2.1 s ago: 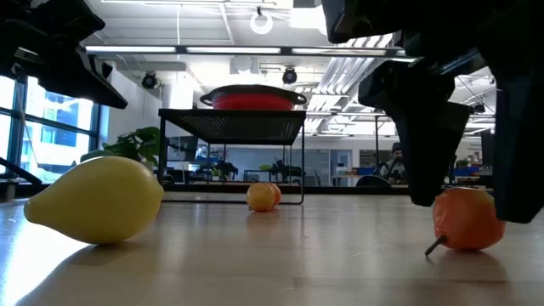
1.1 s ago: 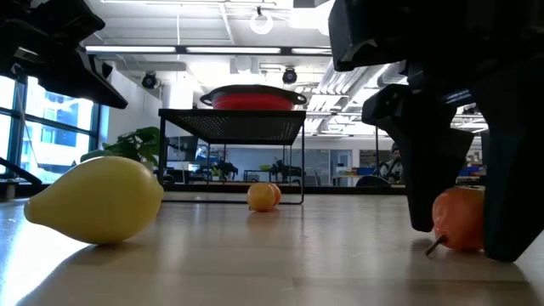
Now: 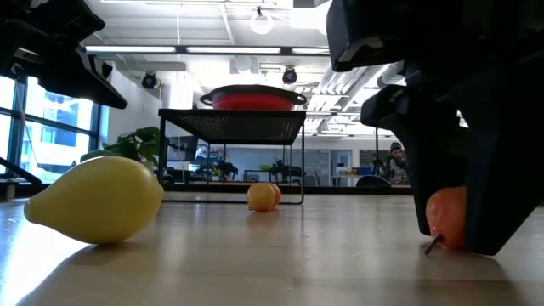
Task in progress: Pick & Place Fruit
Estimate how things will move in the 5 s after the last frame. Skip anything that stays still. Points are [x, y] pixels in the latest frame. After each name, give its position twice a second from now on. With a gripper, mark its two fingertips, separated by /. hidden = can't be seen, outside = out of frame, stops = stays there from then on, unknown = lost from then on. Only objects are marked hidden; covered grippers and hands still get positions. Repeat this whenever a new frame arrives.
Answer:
orange-red fruit with stem: [460, 218] [462, 218] [463, 218] [464, 218] [466, 217] [409, 202] [347, 121] [296, 49] [276, 48] [269, 59] [264, 68]
robot's left gripper: [125, 103]/[125, 103] [125, 103]/[125, 103] [125, 103]/[125, 103] [125, 103]/[125, 103] [125, 103]/[125, 103] [125, 103]/[125, 103] [121, 111]/[121, 111] [124, 107]/[123, 107] [137, 88]/[137, 88] [144, 83]/[144, 83] [147, 83]/[147, 83]
robot's right gripper: [471, 254]/[429, 237] [473, 254]/[435, 239] [477, 254]/[438, 240] [476, 254]/[438, 241] [478, 252]/[440, 239] [410, 235]/[391, 226] [344, 136]/[336, 140] [290, 52]/[291, 57] [270, 51]/[273, 52] [265, 52]/[268, 54] [257, 78]/[261, 79]

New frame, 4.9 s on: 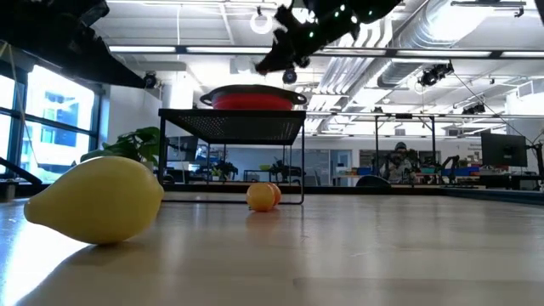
robot's left gripper: [147, 83]/[147, 83] [147, 82]/[147, 82] [147, 82]/[147, 82] [147, 83]/[147, 82] [147, 83]/[147, 83] [143, 84]/[143, 84] [141, 85]/[141, 85] [135, 85]/[135, 84] [135, 83]/[135, 83] [151, 90]/[151, 90] [170, 27]/[170, 27]
robot's right gripper: [257, 68]/[261, 70] [256, 79]/[262, 79] [259, 82]/[269, 80] [275, 78]/[281, 73] [261, 82]/[262, 82] [249, 58]/[249, 58] [255, 67]/[255, 67] [282, 77]/[282, 78] [303, 50]/[303, 50] [337, 59]/[337, 59] [378, 26]/[378, 26]

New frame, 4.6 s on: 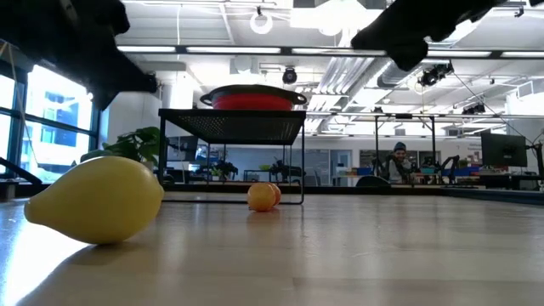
robot's left gripper: [155, 87]/[155, 87] [173, 9]/[173, 8] outside outside outside outside [168, 41]/outside [168, 52]/outside [145, 72]/[180, 14] [107, 159]/[147, 117] [91, 213]/[133, 188]
robot's right gripper: [350, 46]/[350, 46] [385, 25]/[385, 25] [393, 23]/[393, 23] [394, 23]/[394, 23] [395, 35]/[395, 35] [398, 45]/[398, 45] [398, 45]/[398, 45] [398, 45]/[398, 45] [398, 46]/[398, 47] [399, 49]/[399, 49] [399, 51]/[399, 51]

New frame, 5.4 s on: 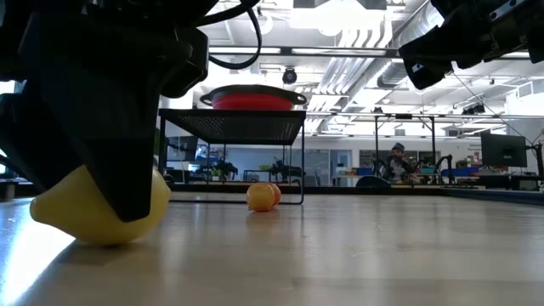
yellow lemon: [102, 201] [100, 201] [101, 201] [102, 201] [102, 201] [101, 201] [99, 201] [96, 200] [94, 200] [95, 200] [164, 147]
robot's left gripper: [84, 242]/[124, 229] [85, 243]/[126, 231] [92, 242]/[134, 230] [93, 243]/[135, 230] [93, 243]/[136, 230] [93, 243]/[136, 230] [97, 241]/[135, 231] [104, 240]/[139, 230] [105, 239]/[139, 230] [105, 239]/[139, 230] [167, 203]/[208, 182]
robot's right gripper: [399, 51]/[399, 51] [399, 51]/[399, 51] [401, 58]/[401, 58] [401, 59]/[401, 59] [401, 59]/[401, 59] [402, 60]/[402, 60] [402, 62]/[402, 62] [404, 66]/[404, 66] stops

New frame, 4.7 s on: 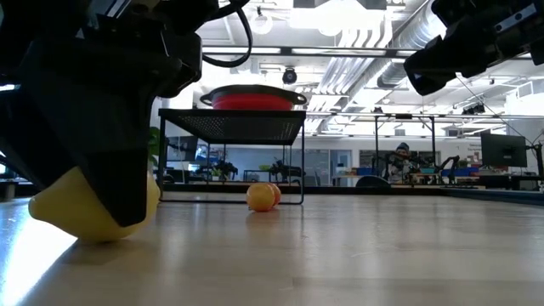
yellow lemon: [96, 200] [209, 111] [276, 46] [278, 38] [259, 68] [246, 79] hidden hidden hidden hidden hidden
robot's left gripper: [108, 238]/[141, 229] [220, 156]/[260, 130] [278, 61]/[300, 44] [279, 49]/[292, 42] [251, 80]/[264, 79] [236, 89]/[251, 88] [237, 90]/[257, 87] [241, 84]/[258, 83] [273, 61]/[275, 60] [289, 32]/[289, 32] [338, 61]/[338, 61]
robot's right gripper: [404, 66]/[404, 66] [406, 70]/[406, 71] [410, 79]/[409, 80] [409, 79]/[409, 79] [409, 79]/[409, 79] [409, 79]/[409, 79] [409, 79]/[409, 79] [409, 79]/[409, 79] [410, 81]/[410, 81] [413, 88]/[413, 88] [414, 89]/[414, 89]

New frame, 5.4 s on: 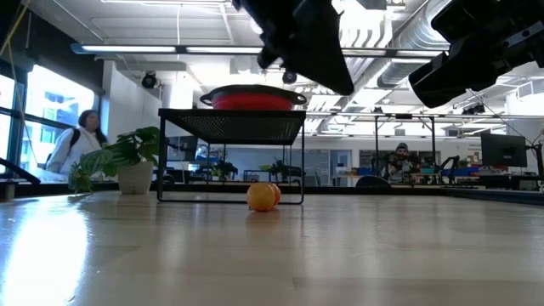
robot's left gripper: [349, 93]/[349, 92] [349, 114]/[349, 114] [319, 136]/[319, 136] [300, 145]/[300, 144] [298, 146]/[298, 146] [298, 146]/[301, 144] [277, 157]/[320, 135] [275, 159]/[331, 129] [275, 159]/[331, 129] [275, 159]/[331, 129] [249, 168]/[301, 151]

